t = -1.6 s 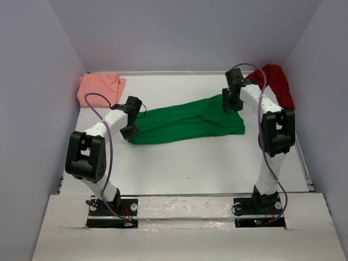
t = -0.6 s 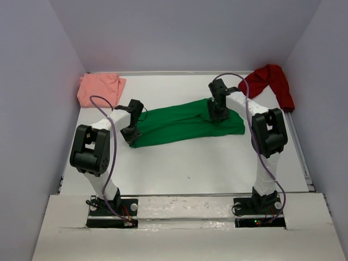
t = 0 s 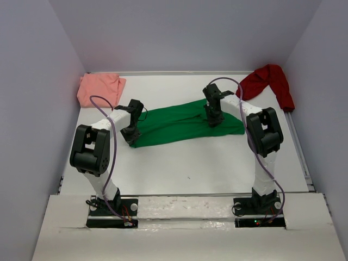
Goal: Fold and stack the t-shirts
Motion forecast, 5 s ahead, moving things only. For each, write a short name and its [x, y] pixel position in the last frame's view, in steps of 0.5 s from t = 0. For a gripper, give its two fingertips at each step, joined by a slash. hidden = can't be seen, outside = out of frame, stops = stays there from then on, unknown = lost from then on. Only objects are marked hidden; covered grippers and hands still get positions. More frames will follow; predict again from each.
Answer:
robot's left gripper: [132, 144]/[132, 144] [132, 144]/[133, 144] [133, 145]/[133, 145] [133, 146]/[133, 146] [130, 149]/[131, 149] [119, 150]/[133, 144] [137, 130]/[137, 130] [143, 126]/[143, 126] [140, 124]/[140, 124] [142, 125]/[142, 125] [144, 131]/[144, 131]
robot's right gripper: [212, 126]/[214, 126] [213, 121]/[216, 120] [214, 118]/[214, 118] [209, 109]/[209, 109] [202, 108]/[208, 106] [201, 109]/[208, 106] [209, 102]/[210, 102] [211, 105]/[211, 105] [214, 107]/[214, 107] [215, 109]/[215, 109] [215, 110]/[215, 110]

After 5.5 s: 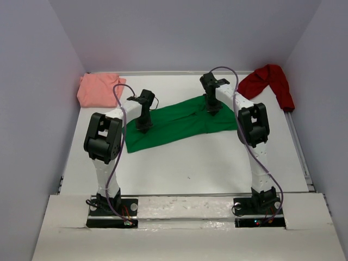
green t-shirt: [182, 123] [180, 122] [187, 126] [195, 130] [201, 134] [201, 134] [201, 134] [201, 134] [201, 134] [200, 133] [195, 128]
robot's left gripper: [145, 132]/[145, 132] [149, 138]/[149, 138] [169, 157]/[169, 157] [195, 166]/[195, 166] [201, 165]/[201, 165] [199, 150]/[199, 150] [179, 106]/[179, 106] [197, 103]/[197, 103] [195, 107]/[195, 107] [191, 107]/[191, 107] [182, 102]/[182, 102]
robot's right gripper: [214, 114]/[214, 114] [214, 110]/[214, 110] [211, 104]/[211, 104] [208, 101]/[208, 101] [203, 93]/[203, 93] [204, 76]/[204, 76] [223, 108]/[223, 108] [224, 134]/[224, 134] [215, 151]/[215, 151] [217, 149]/[217, 149] [219, 149]/[219, 149]

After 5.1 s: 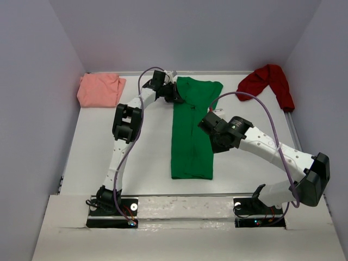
robot's left gripper: [182, 102]/[182, 102] [178, 103]/[178, 103] [179, 104]/[179, 104] [185, 104]/[185, 104] [189, 100]/[189, 100] [176, 101]/[182, 101] [163, 146]/[173, 145] [164, 165]/[174, 163] [166, 172]/[176, 169] [170, 175]/[179, 172] [170, 175]/[179, 173]
robot's right gripper: [219, 149]/[219, 149] [217, 146]/[217, 146] [210, 98]/[210, 98] [212, 103]/[212, 103] [213, 103]/[213, 103] [225, 107]/[229, 107] [217, 142]/[225, 143] [216, 163]/[224, 166] [216, 172]/[224, 176] [209, 175]/[216, 178] [201, 176]/[208, 179]

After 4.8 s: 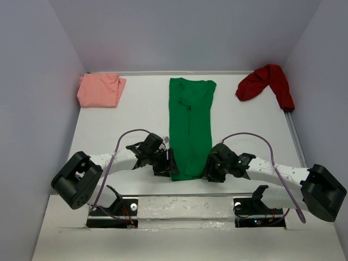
robot's left gripper: [170, 175]/[179, 173] [170, 175]/[179, 173] [170, 175]/[179, 173] [171, 175]/[178, 174] [174, 175]/[176, 175] [174, 176]/[174, 176] [173, 176]/[173, 176] [171, 176]/[171, 176] [169, 176]/[169, 176] [167, 173]/[167, 173] [171, 162]/[171, 162]
robot's right gripper: [201, 177]/[208, 180] [206, 174]/[214, 177] [208, 175]/[214, 177] [209, 176]/[213, 177] [209, 176]/[214, 178] [209, 175]/[210, 176] [210, 173]/[210, 173] [218, 172]/[218, 172] [215, 175]/[215, 175] [218, 170]/[218, 170] [218, 164]/[218, 164]

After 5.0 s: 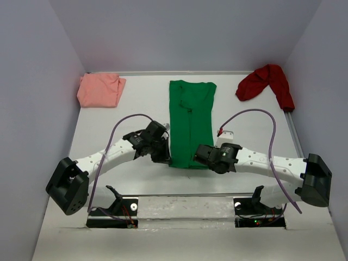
green t-shirt: [192, 125] [193, 115] [192, 112] stops
robot's left gripper: [171, 162]/[171, 162] [175, 129]/[175, 129] [173, 115]/[173, 115] [177, 109]/[177, 109] [175, 112]/[175, 112] [169, 112]/[177, 111] [166, 110]/[176, 110] [176, 108]/[177, 108] [184, 116]/[184, 116] [187, 113]/[187, 113] [185, 109]/[185, 109]
robot's right gripper: [218, 164]/[218, 164] [218, 133]/[218, 133] [212, 110]/[212, 110] [210, 110]/[210, 110] [209, 107]/[209, 107] [211, 107]/[211, 107] [205, 96]/[212, 95] [213, 101]/[213, 101] [209, 106]/[209, 106] [203, 116]/[203, 116] [202, 120]/[202, 120]

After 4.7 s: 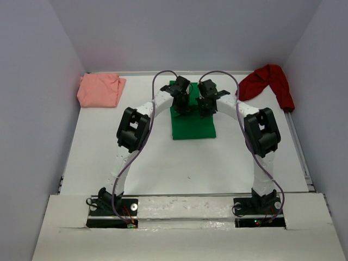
robot's left gripper: [187, 114]/[187, 114] [183, 103]/[183, 103] [173, 94]/[173, 94] [177, 104]/[177, 104] [178, 117]/[178, 117] [180, 110]/[180, 110] [178, 112]/[178, 112] [179, 116]/[179, 116] [180, 114]/[180, 114] [180, 115]/[180, 115] [179, 105]/[179, 105]

